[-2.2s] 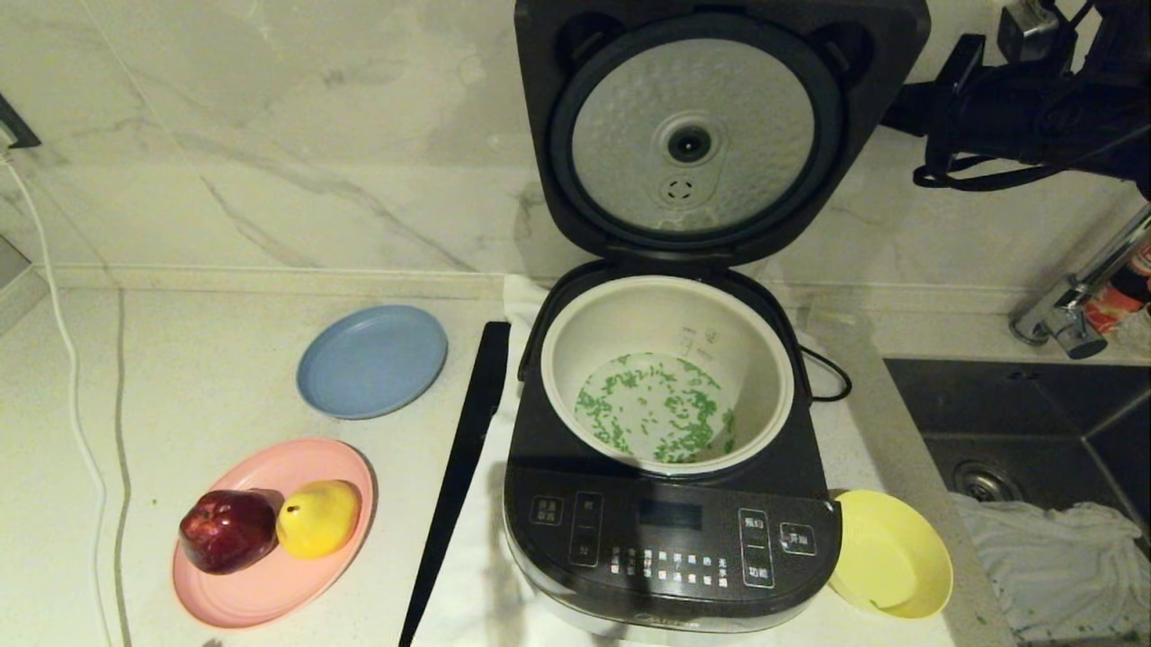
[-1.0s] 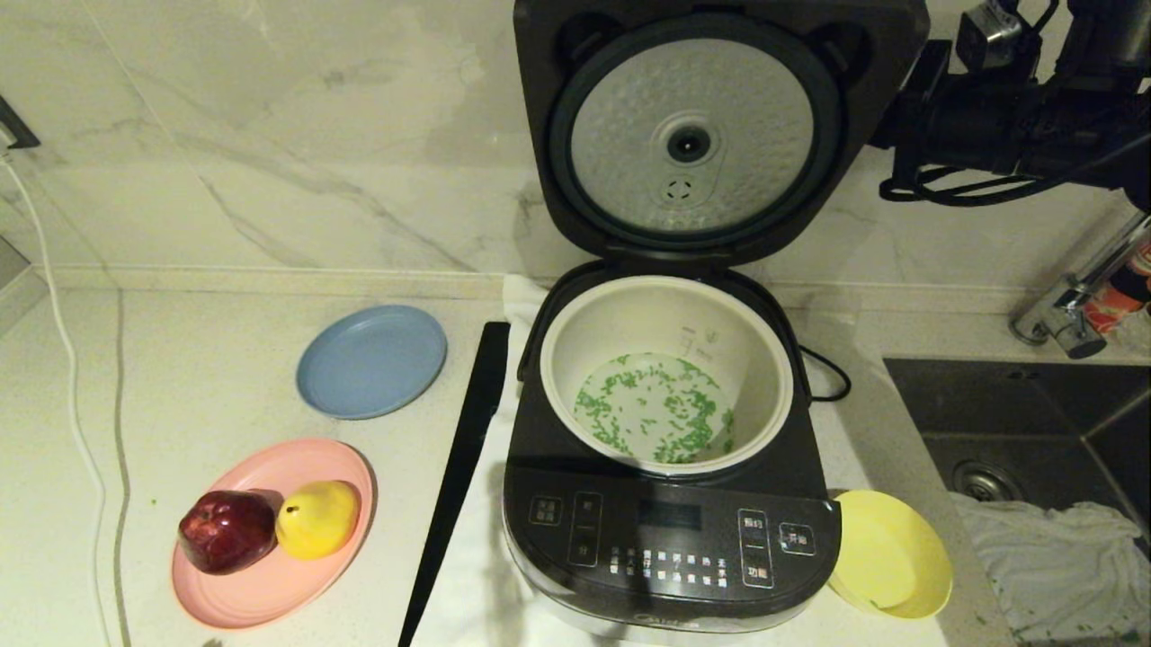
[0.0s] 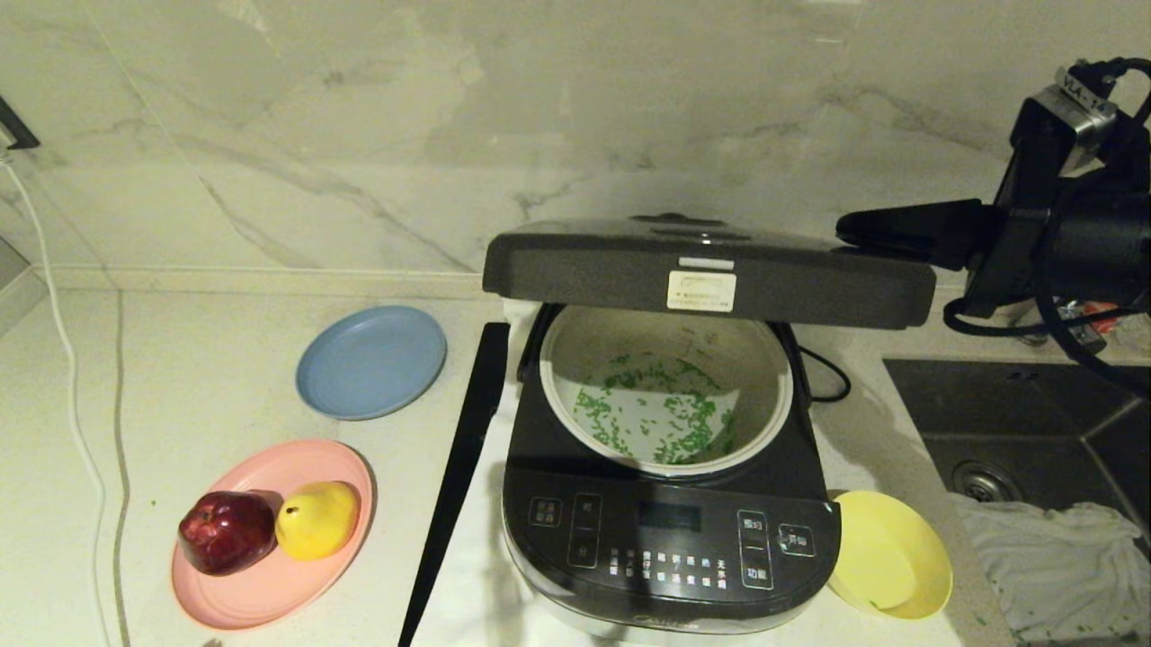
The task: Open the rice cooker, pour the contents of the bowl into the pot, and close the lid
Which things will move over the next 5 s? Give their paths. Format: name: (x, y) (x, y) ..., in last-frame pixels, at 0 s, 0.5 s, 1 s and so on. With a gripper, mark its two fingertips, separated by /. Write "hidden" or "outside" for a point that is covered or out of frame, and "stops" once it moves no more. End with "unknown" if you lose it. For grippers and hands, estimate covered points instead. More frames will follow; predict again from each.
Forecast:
black rice cooker lid: (705, 271) (682, 345) (667, 368) (668, 372) stops
black robot gripper: (840, 223)/(840, 234) (820, 350)/(820, 360) (789, 448)/(789, 457) (780, 465)/(780, 474) (781, 474)/(781, 483) (851, 430)/(851, 440) (914, 415)/(914, 426) (869, 500)/(870, 512) (813, 530)/(813, 541) (797, 530)/(797, 540) (782, 522)/(784, 532)

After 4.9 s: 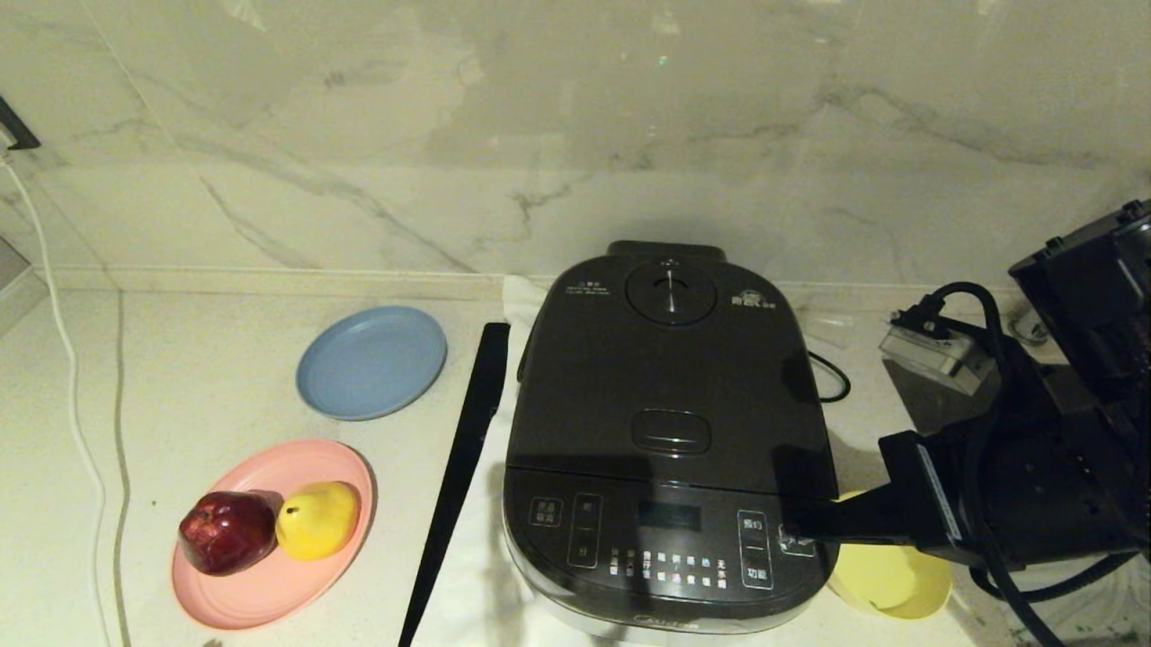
black robot gripper: (782, 521)/(784, 532) (781, 525)/(782, 535) (779, 527)/(780, 537) (775, 525)/(777, 536) (775, 525)/(777, 536) (783, 519)/(784, 530) (834, 440)/(836, 451) outside outside outside outside

